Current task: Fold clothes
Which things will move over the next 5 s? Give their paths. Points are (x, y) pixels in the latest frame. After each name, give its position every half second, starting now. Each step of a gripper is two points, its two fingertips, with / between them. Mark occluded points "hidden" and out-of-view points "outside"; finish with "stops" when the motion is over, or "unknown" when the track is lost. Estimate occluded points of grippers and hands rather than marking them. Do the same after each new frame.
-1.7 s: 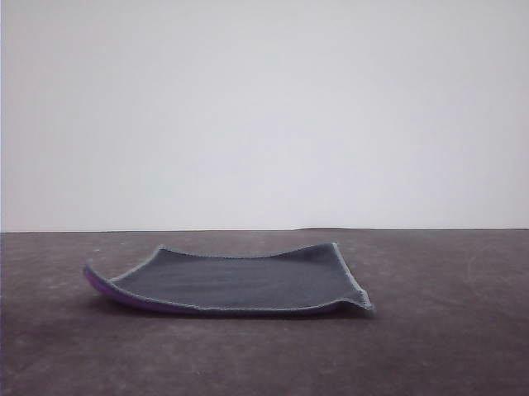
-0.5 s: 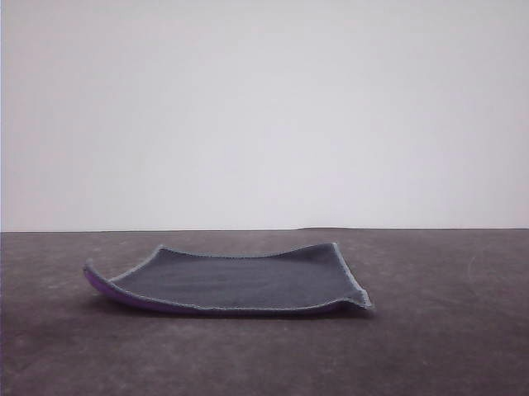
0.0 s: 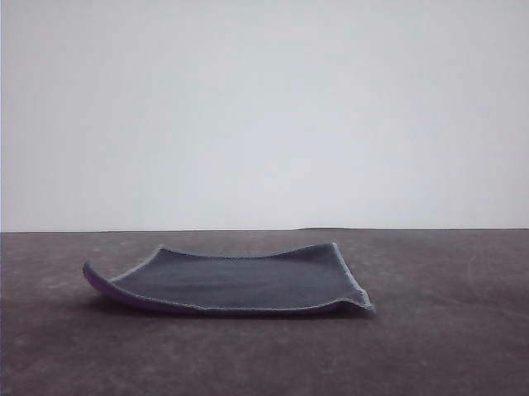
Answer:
robot's left gripper: outside (44, 92)/(45, 92) (57, 163)/(58, 163) (43, 172)/(70, 159) (81, 214)/(105, 199) (136, 240)/(156, 225) (166, 258)/(185, 244) (169, 258)/(188, 244) (178, 256)/(178, 256) (162, 246)/(162, 246) (140, 253)/(140, 253)
robot's right gripper: outside (433, 63)/(433, 63) (405, 160)/(405, 160) (391, 158)/(429, 178) (359, 180)/(393, 203) (327, 217)/(357, 242) (305, 231)/(333, 257) (300, 231)/(321, 250) (313, 243)/(313, 243) (316, 227)/(316, 227) (322, 232)/(323, 233)

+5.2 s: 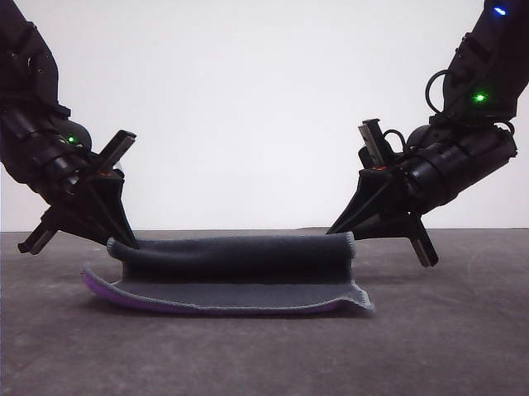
purple and grey cloth: (231, 276) (229, 278) (228, 279) (228, 283) (228, 286) (228, 287) (228, 287) (228, 287) (228, 287) (228, 287) (220, 286)
robot's left gripper: (135, 252)/(135, 252) (126, 257)/(134, 248) (120, 262)/(140, 240) (117, 259)/(143, 228) (124, 230)/(147, 198) (66, 154)/(93, 140) outside/(12, 155) outside stops
robot's right gripper: (329, 238)/(329, 238) (329, 240)/(329, 241) (329, 236)/(335, 246) (327, 217)/(350, 264) (330, 192)/(351, 239) (376, 92)/(401, 127) (465, 50)/(500, 75) (410, 209)/(450, 242) (355, 241)/(388, 281) (318, 261)/(338, 288) (323, 277)/(323, 277)

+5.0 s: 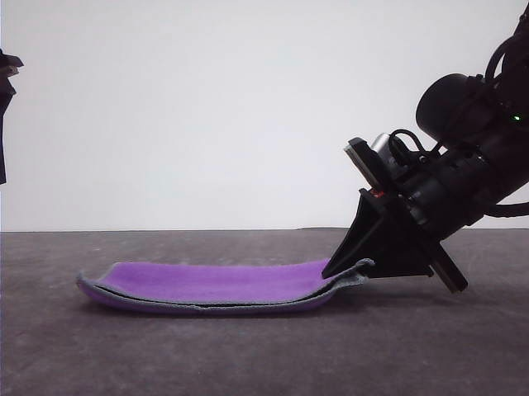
purple and grey cloth: (220, 286) (203, 279) (179, 268) (167, 266) (165, 275) (164, 279) stops
robot's left gripper: outside outside outside outside outside outside outside/(1, 182) outside/(1, 181) outside outside outside
robot's right gripper: (323, 277)/(323, 277) (254, 232)/(254, 233) (163, 220)/(164, 221) (138, 245)/(139, 246) (120, 227)/(138, 253) (121, 210)/(141, 242) (304, 153)/(326, 171) (462, 138)/(489, 145) (501, 193)/(515, 196) (506, 193)/(506, 193) (504, 192)/(504, 192)

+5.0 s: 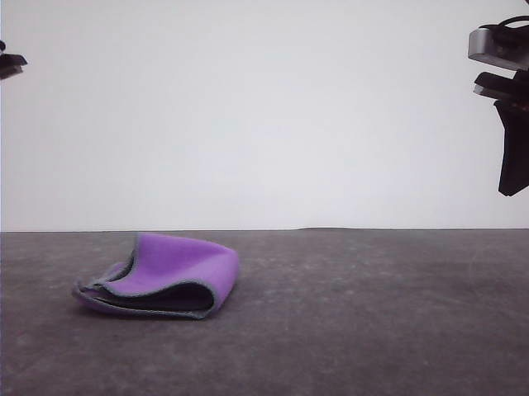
robot's right gripper: (504, 192)/(504, 192) (503, 191)/(504, 191) (503, 191)/(503, 191) (503, 191)/(503, 191) (501, 189)/(501, 189) (488, 178)/(488, 178) (499, 152)/(499, 152) outside outside outside outside

